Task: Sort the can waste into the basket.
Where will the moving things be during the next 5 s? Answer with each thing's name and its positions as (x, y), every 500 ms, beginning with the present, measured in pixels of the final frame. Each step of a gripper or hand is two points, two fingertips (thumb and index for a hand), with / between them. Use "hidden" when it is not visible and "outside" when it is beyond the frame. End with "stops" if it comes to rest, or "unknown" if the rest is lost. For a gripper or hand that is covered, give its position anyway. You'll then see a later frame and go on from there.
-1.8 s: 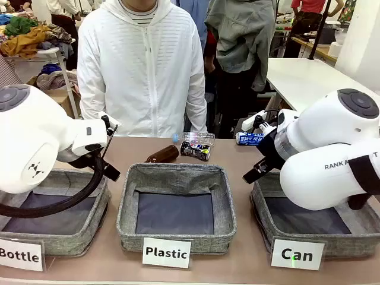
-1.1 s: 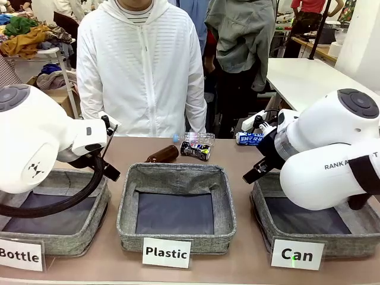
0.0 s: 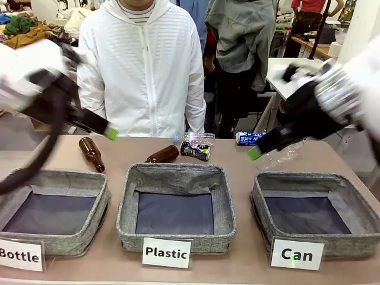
small clear plastic bottle with blue cap: (194, 139) (194, 139) (194, 139) (194, 139) (194, 139) (194, 139) (194, 131) (190, 120) (177, 147) (167, 178) (175, 208)
hand on the left: outside outside outside (164, 96)/(164, 102) (201, 112)/(207, 115) (204, 133)/(216, 133) (205, 127)/(216, 126) (202, 114)/(212, 115) (190, 140)/(202, 142) (182, 169)/(197, 175) (169, 169)/(172, 179)
robot's left gripper: (121, 140)/(100, 133) outside outside outside outside stops
robot's right gripper: (274, 149)/(250, 156) outside outside outside outside (293, 131)/(269, 127) (268, 133)/(245, 134) (252, 129)/(234, 132) (317, 126)/(306, 123) outside/(376, 118) (349, 125)/(338, 119)

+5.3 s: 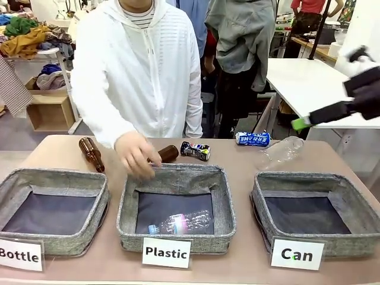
hand on the left: (160, 163)/(153, 175) (134, 126)/(133, 134) (122, 121)/(123, 126) outside outside outside (116, 125)/(115, 131) (118, 105)/(119, 112) (123, 108)/(122, 116) (138, 126)/(141, 134) (154, 144)/(159, 151)
robot's right gripper: (306, 124)/(292, 125) (290, 115)/(273, 121) (228, 126)/(214, 136) (215, 131)/(202, 142) (208, 132)/(197, 144) (204, 131)/(195, 146) (206, 137)/(198, 150) (205, 140)/(196, 152) (205, 141)/(196, 153) (205, 140)/(196, 152) (235, 113)/(222, 123)

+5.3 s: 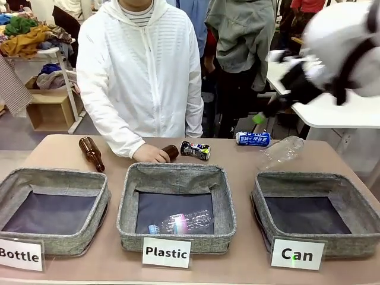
brown glass bottle: (160, 157) (132, 147) (105, 138) (67, 158) (34, 205) (31, 223) (31, 227) stops
hand on the left: (163, 154)/(170, 162) (138, 146)/(140, 154) (114, 137)/(111, 147) (83, 154)/(72, 170) (56, 194)/(36, 216) (49, 212)/(27, 227) (69, 187)/(54, 200) (94, 151)/(89, 162) (115, 122)/(117, 132) outside outside
robot's right gripper: (274, 118)/(259, 122) (320, 136)/(305, 134) (320, 137)/(305, 135) (279, 130)/(263, 134) (226, 133)/(214, 145) (208, 130)/(199, 143) (203, 134)/(194, 147) (200, 140)/(192, 152) (199, 142)/(190, 154) (198, 151)/(188, 162) (198, 153)/(188, 163)

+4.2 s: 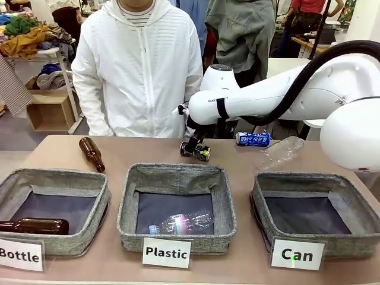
crushed black can: (195, 151) (195, 153) (194, 155) (197, 152) (205, 143) (252, 134) (321, 150) (343, 158) (337, 171) (319, 220) (319, 220)
large clear plastic bottle: (279, 153) (279, 153) (279, 153) (279, 153) (279, 153) (279, 153) (279, 153) (279, 153) (279, 154) (276, 154) (264, 147)
hand on the right: outside outside outside outside outside (185, 129)/(189, 134) (194, 114)/(197, 119) (238, 124)/(250, 128) (265, 142)/(290, 148) (267, 146)/(289, 157) (258, 140)/(276, 149)
robot's right gripper: (199, 145)/(190, 156) (198, 152)/(188, 163) (195, 158)/(190, 163) (195, 161)/(194, 163) (202, 155)/(202, 156) (239, 136)/(239, 136) (318, 177)/(318, 177) (331, 167)/(334, 178) (330, 164)/(333, 176) (317, 160)/(317, 177) (331, 137)/(336, 131)

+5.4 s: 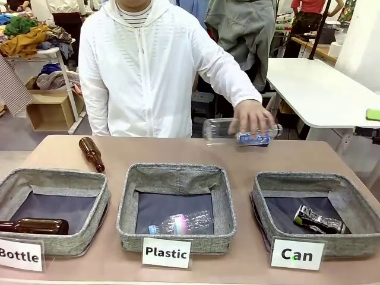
large clear plastic bottle: (242, 131) (187, 160) (177, 188) (180, 202) stops
hand on the left: outside outside outside outside outside outside outside outside outside (103, 127)/(99, 133) (104, 140)/(94, 145)
hand on the right: (229, 133)/(242, 134) (178, 160)/(191, 170) (164, 173)/(175, 185) (171, 152)/(179, 162) (180, 137)/(183, 144) (185, 129)/(186, 132) outside outside outside outside outside
robot's right gripper: (351, 131)/(363, 114) (343, 129)/(353, 115) (346, 129)/(355, 115) (345, 130)/(354, 116) (323, 99)/(315, 98) (321, 95)/(314, 107) (319, 98)/(315, 111) (290, 101)/(297, 115) (270, 112)/(276, 126) (256, 127)/(262, 139) (254, 132)/(259, 144)

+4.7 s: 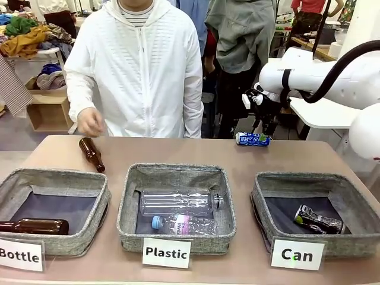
brown glass bottle: (91, 154) (94, 154) (85, 153) (68, 152) (60, 159) (56, 173) (52, 186) (49, 200) (46, 211) stops
blue and white can: (253, 139) (253, 139) (254, 137) (257, 134) (267, 142) (281, 158) (296, 174) (311, 190) (324, 203) stops
hand on the left: (103, 127)/(99, 133) (104, 148)/(90, 153) (94, 152)/(78, 160) (76, 146)/(63, 159) (76, 140)/(66, 154) (87, 135)/(79, 146) (98, 129)/(93, 139) (110, 124)/(106, 131) (118, 127)/(116, 132) outside outside
robot's right gripper: (255, 129)/(260, 141) (254, 136)/(258, 144) (256, 142)/(257, 145) (257, 138)/(259, 142) (281, 117)/(284, 119) (327, 133)/(338, 134) (329, 179)/(348, 183) (325, 174)/(350, 180) (304, 153)/(332, 163) (278, 108)/(296, 110) (280, 116)/(296, 108)

